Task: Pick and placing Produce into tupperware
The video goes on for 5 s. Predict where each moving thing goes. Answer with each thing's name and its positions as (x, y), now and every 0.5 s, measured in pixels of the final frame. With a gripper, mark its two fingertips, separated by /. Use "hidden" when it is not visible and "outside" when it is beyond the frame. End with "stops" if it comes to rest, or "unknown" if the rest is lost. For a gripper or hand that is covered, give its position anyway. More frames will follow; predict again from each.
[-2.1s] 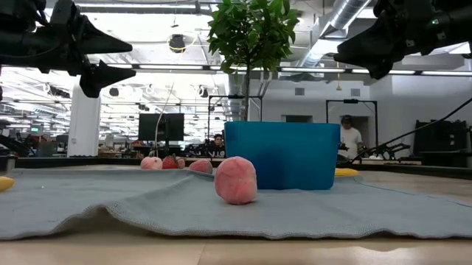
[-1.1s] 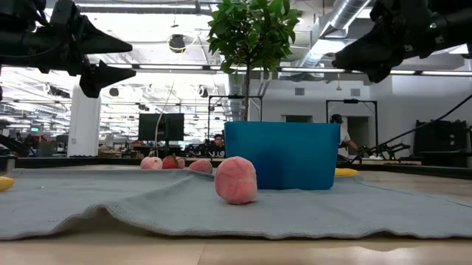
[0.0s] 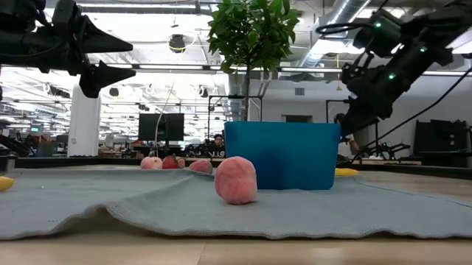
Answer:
yellow banana: (342, 172) (342, 172) (342, 172) (342, 172) (342, 172) (338, 152) (332, 102) (328, 57) (335, 36) (341, 16) (345, 4)
robot's right gripper: (339, 131)/(343, 133) (341, 148)/(343, 147) (351, 162)/(350, 160) (346, 170)/(346, 168) (346, 169)/(346, 169) (346, 165)/(346, 165) (344, 117)/(344, 117) (332, 62)/(332, 61) (311, 56)/(312, 55) (338, 32)/(338, 32) outside

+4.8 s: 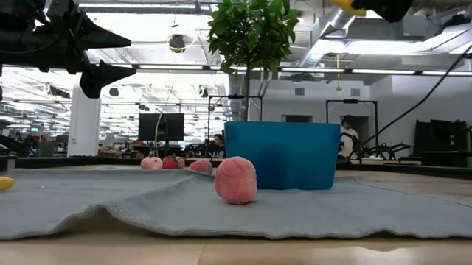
yellow banana: (345, 4) hidden hidden (301, 68) hidden hidden hidden hidden hidden hidden hidden
robot's left gripper: (136, 70)/(131, 45) (136, 70)/(131, 45) (136, 70)/(131, 45) (136, 70)/(131, 46) (135, 76)/(130, 52) (135, 77)/(130, 54) (135, 76)/(129, 52) (136, 64)/(127, 37) (141, 97)/(137, 75) (150, 122)/(150, 105) (161, 156)/(163, 148)
robot's right gripper: (355, 13)/(354, 14) outside outside (305, 75)/(304, 76) (280, 106)/(279, 110) (278, 95)/(274, 102) (298, 44)/(291, 54) (338, 14)/(328, 23) (372, 18)/(361, 27) (377, 46)/(365, 54) (377, 54)/(366, 62)

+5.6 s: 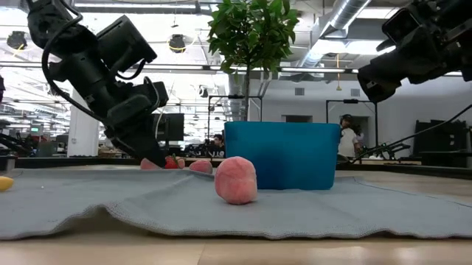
pink plush peach: (151, 165) (161, 158) (160, 148) (146, 129) (140, 117) (137, 112) (138, 109) (138, 109) (137, 106) (132, 89) (128, 68)
pink plush peach: (236, 180) (236, 180) (236, 180) (220, 179) (193, 177) (186, 177) (185, 177) (184, 177) (184, 177) (169, 178) (155, 178)
pink plush peach: (201, 169) (203, 168) (204, 166) (199, 161) (192, 159) (187, 159) (184, 158) (184, 158) (183, 158) (173, 160) (162, 162)
blue plastic tub: (282, 155) (282, 155) (282, 155) (270, 155) (252, 155) (248, 155) (244, 155) (244, 155) (244, 155) (232, 155) (220, 154)
grey cloth: (225, 202) (224, 199) (223, 197) (215, 193) (205, 188) (201, 186) (199, 185) (199, 185) (199, 184) (188, 184) (177, 183)
robot's left gripper: (160, 169)/(164, 166) (159, 169)/(161, 168) (168, 153)/(168, 151) (160, 118)/(160, 115) (144, 124)/(144, 120) (146, 114)/(146, 110) (146, 112)/(146, 106) (146, 111)/(146, 106) (146, 109)/(146, 103) (140, 96)/(139, 89) (141, 62)/(139, 51)
robot's right gripper: (372, 64)/(361, 72) (376, 63)/(364, 72) (376, 63)/(364, 72) (375, 62)/(363, 70) (376, 60)/(364, 69) (376, 65)/(364, 74) (368, 85)/(358, 95) (345, 119)/(335, 129) (321, 176)/(316, 179) (324, 188)/(322, 189) (325, 188)/(323, 189)

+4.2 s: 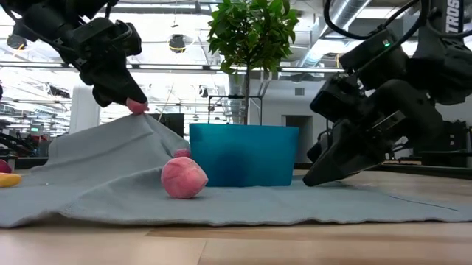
pink plush peach: (137, 105) (129, 78) (130, 63) (133, 51) (134, 46) (135, 46) (138, 45) (144, 44) (149, 42) (182, 58) (222, 78)
pink plush peach: (184, 177) (160, 178) (155, 178) (155, 178) (210, 182) (280, 189) (303, 192) stops
pink plush peach: (183, 158) (166, 161) (162, 162) (162, 162) (184, 165) (217, 168) (229, 169) stops
blue plastic tub: (243, 155) (224, 154) (220, 154) (220, 154) (249, 154) (292, 154) (308, 155) stops
grey cloth: (198, 184) (181, 183) (177, 183) (177, 183) (199, 195) (225, 209) (232, 213) stops
robot's left gripper: (145, 108)/(145, 102) (140, 77)/(139, 68) (146, 50)/(143, 39) (145, 49)/(142, 37) (145, 49)/(142, 37) (145, 49)/(141, 37) (148, 46)/(146, 34) (153, 37)/(150, 25) (157, 46)/(155, 35) (182, 52)/(179, 42) (224, 79)/(222, 69)
robot's right gripper: (321, 187)/(318, 188) (324, 188)/(323, 189) (330, 191)/(329, 191) (340, 199)/(340, 199) (399, 206)/(398, 206) outside outside (408, 64)/(405, 66) (368, 23)/(366, 24) (385, 28)/(383, 29) (377, 69)/(376, 70)

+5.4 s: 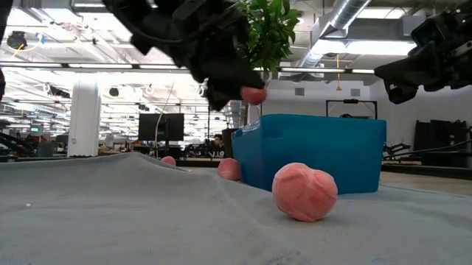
robot's left gripper: (266, 96)/(265, 86) (264, 117)/(265, 109) (269, 119)/(272, 104) (266, 54)/(262, 32) (199, 29)/(190, 6) (165, 58)/(153, 36) (135, 28)/(110, 6) (118, 34)/(93, 10) (119, 53)/(97, 31) (116, 30)/(90, 7) (114, 32)/(87, 8)
robot's right gripper: (377, 72)/(376, 73) (377, 75)/(375, 77) (376, 76)/(375, 77) (376, 77)/(374, 79) (375, 83)/(374, 84) (375, 82)/(374, 83) (376, 82)/(374, 84) (374, 64)/(372, 65) (411, 7)/(407, 10) outside/(391, 2) (341, 43)/(329, 55)

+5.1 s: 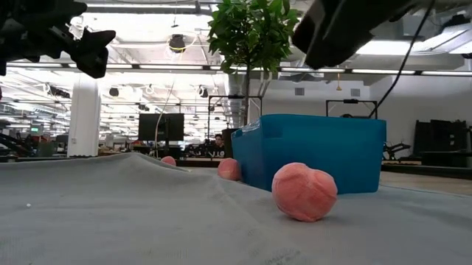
pink plush peach: (305, 192) (305, 192) (305, 192) (305, 192) (301, 185) (295, 124) (287, 31) (309, 12) hidden hidden hidden
robot's left gripper: (114, 32)/(87, 9) (114, 32)/(87, 8) (114, 32)/(87, 9) (114, 32)/(87, 8) (113, 32)/(86, 8) (113, 33)/(86, 9) (113, 33)/(86, 9) (113, 34)/(86, 10) (114, 35)/(87, 11) (114, 35)/(87, 12) (116, 40)/(92, 17)
robot's right gripper: (339, 45)/(322, 64) (365, 107)/(319, 127) (322, 121)/(292, 132) (319, 154)/(291, 158) (320, 173)/(298, 173) (324, 92)/(304, 103) (299, 16)/(288, 28) (313, 6)/(307, 16) outside (333, 4)/(331, 18) (329, 25)/(327, 36)

